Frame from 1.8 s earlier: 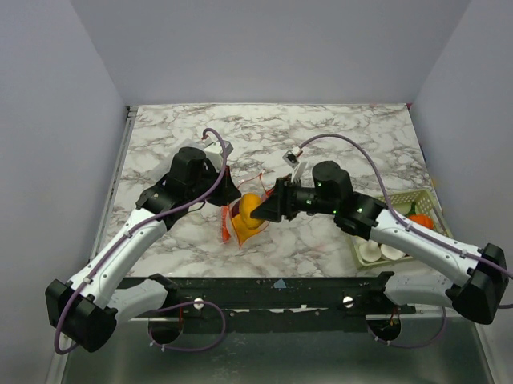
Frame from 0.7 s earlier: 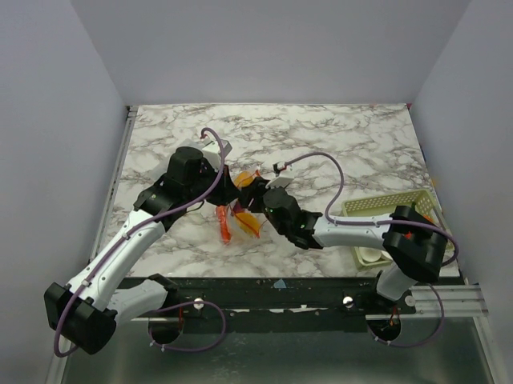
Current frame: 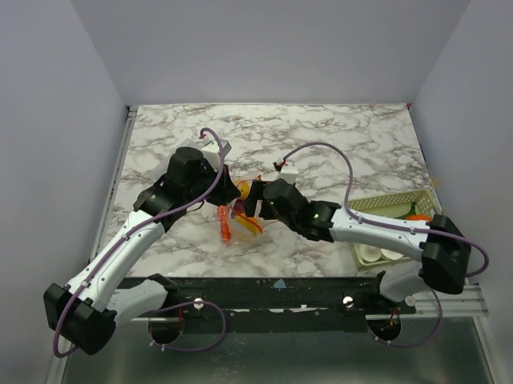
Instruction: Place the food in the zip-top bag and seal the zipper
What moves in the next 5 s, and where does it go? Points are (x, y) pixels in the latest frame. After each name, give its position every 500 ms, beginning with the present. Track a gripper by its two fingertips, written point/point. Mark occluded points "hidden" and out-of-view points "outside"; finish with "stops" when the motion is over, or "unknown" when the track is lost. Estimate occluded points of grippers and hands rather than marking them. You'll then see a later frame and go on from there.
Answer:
clear zip-top bag: (242, 211) (244, 210) (245, 212) (248, 217) (238, 216) (230, 208) (227, 202) (222, 202) (221, 203) (222, 205) (223, 207)
yellow potato: (242, 191) (236, 192) (236, 192) hidden hidden hidden hidden (231, 189) (231, 190) (233, 192) (235, 193)
yellow bell pepper: (248, 226) (244, 227) (248, 230) (253, 238) (235, 240) (226, 230) (222, 221) (211, 221) (206, 222) stops
purple onion: (240, 207) (240, 208) (246, 211) (259, 219) (237, 218) (236, 215) (239, 210) (226, 206) (222, 204) (223, 205) (225, 207)
robot's left gripper: (240, 192)/(240, 192) (240, 192)/(240, 192) (240, 192)/(240, 193) (236, 203)/(236, 203) (233, 192)/(233, 192) (224, 176)/(225, 176) (213, 174)/(213, 174) (216, 175)/(216, 175) (222, 180)/(222, 180) (226, 184)/(226, 184) (229, 186)/(229, 186)
robot's right gripper: (244, 203)/(266, 203) (264, 200)/(287, 199) (260, 206)/(260, 206) (247, 216)/(247, 216) (240, 203)/(240, 203) (231, 196)/(232, 196) (227, 190)/(236, 188) (278, 168)/(295, 168) (352, 178)/(369, 186) (386, 200)/(400, 214) (378, 209)/(393, 226)

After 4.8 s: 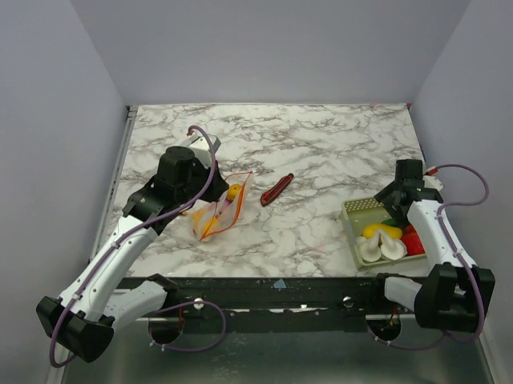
long yellow squash: (382, 232) (380, 234) (378, 232) (377, 230) (376, 229) (376, 225) (376, 222) (386, 224) (398, 226) (399, 220) (400, 219)
white oyster mushroom: (382, 246) (382, 248) (381, 247) (379, 245) (379, 244) (377, 240) (375, 239) (382, 243) (389, 244) (388, 238) (388, 236)
green chili pepper: (400, 218) (397, 218) (394, 216) (392, 214) (392, 214) (391, 212) hidden hidden hidden (401, 205) (401, 205)
small orange pumpkin: (416, 226) (414, 226) (410, 223) (410, 222) (410, 222) (410, 220) (408, 218) hidden hidden hidden hidden
robot's right gripper: (383, 203)/(398, 220) (373, 215)/(386, 231) (374, 201)/(387, 218) (371, 202)/(385, 221) (369, 206)/(383, 224) (375, 182)/(391, 198) (359, 203)/(367, 216) (369, 212)/(378, 227) (370, 208)/(386, 226) (381, 184)/(391, 196) (402, 203)/(412, 222)

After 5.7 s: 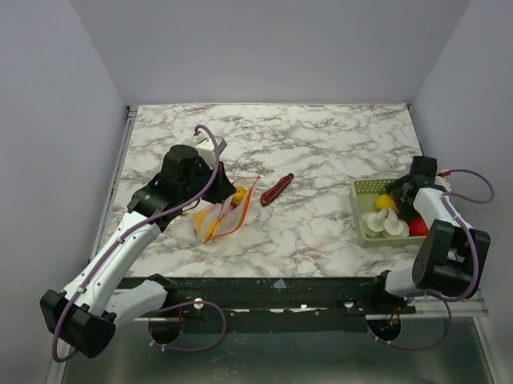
purple onion: (228, 210) (228, 210) (228, 210) (228, 210) (223, 209) (218, 208) (215, 208) (213, 209) (212, 209) hidden hidden
long yellow squash: (392, 206) (392, 208) (396, 195) (334, 173) (259, 188) (234, 201) (236, 209) (234, 214) (223, 215) stops
robot's left gripper: (236, 189)/(236, 189) (236, 189)/(236, 189) (236, 189)/(236, 189) (236, 189)/(236, 189) (227, 183)/(227, 183) stops
robot's right gripper: (389, 195)/(400, 214) (384, 201)/(395, 217) (392, 186)/(406, 201) (326, 170)/(340, 178) (236, 210)/(246, 208) (222, 206)/(229, 207) (225, 209)/(240, 216) (229, 210)/(248, 214) (220, 209)/(242, 209) (221, 208)/(248, 207) (242, 204)/(265, 204)

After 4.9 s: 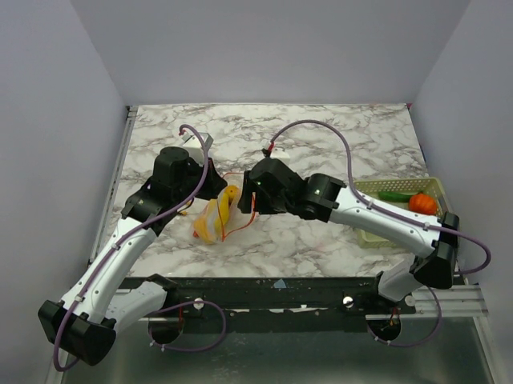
clear zip-top bag: (224, 208) (224, 208) (215, 203) (214, 201) (220, 204) stops
robot's left gripper: (226, 182)/(226, 182) (226, 182)/(226, 182) (208, 175)/(208, 175) (210, 176)/(210, 176) (218, 180)/(218, 180) (220, 181)/(220, 181) (222, 182)/(222, 182) stops
robot's right gripper: (240, 205)/(261, 205) (240, 208)/(254, 207) (231, 201)/(231, 201) (224, 197)/(230, 196) (297, 164)/(316, 169) (381, 185)/(401, 202) (411, 199)/(428, 223) (416, 204)/(432, 228) (402, 211)/(419, 233) (410, 205)/(426, 228) (411, 210)/(425, 229)

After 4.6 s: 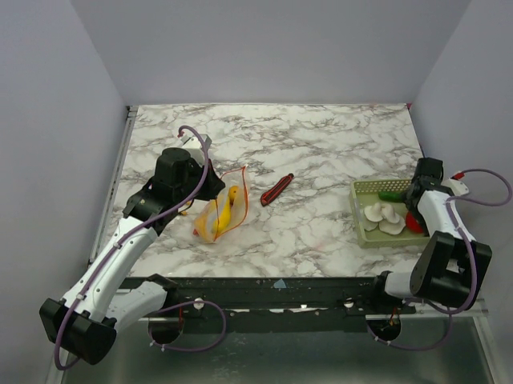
red apple: (416, 222) (419, 216) (398, 196) (344, 170) (267, 191) (233, 203) (233, 204) (232, 205) (232, 204) (232, 204) (235, 206)
robot's right gripper: (411, 205)/(427, 228) (413, 211)/(424, 226) (416, 190)/(429, 208) (328, 165)/(343, 172) (240, 196)/(254, 190) (229, 207)/(245, 201) (222, 204)/(241, 203) (235, 197)/(255, 203) (219, 197)/(239, 198) (219, 196)/(242, 196) (222, 195)/(250, 194)

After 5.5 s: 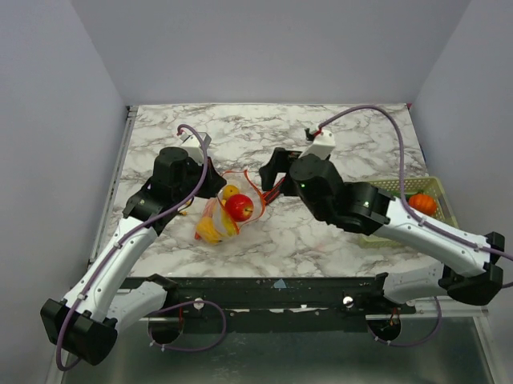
small orange pumpkin: (422, 205) hidden (422, 205) (422, 205) (423, 206) (418, 201) (411, 200) (407, 205) (408, 208) (411, 212) (411, 213)
dark red food piece: hidden hidden hidden hidden (436, 232) (434, 229) (433, 224) stops
robot's right gripper: (263, 168)/(292, 170) (383, 163)/(401, 181) (420, 205)/(430, 224) (430, 215)/(437, 230) (435, 215)/(442, 236) (430, 211)/(440, 234) (403, 195)/(411, 216) (424, 201)/(432, 219) (427, 207)/(437, 228) (425, 211)/(435, 230) (430, 216)/(434, 224)

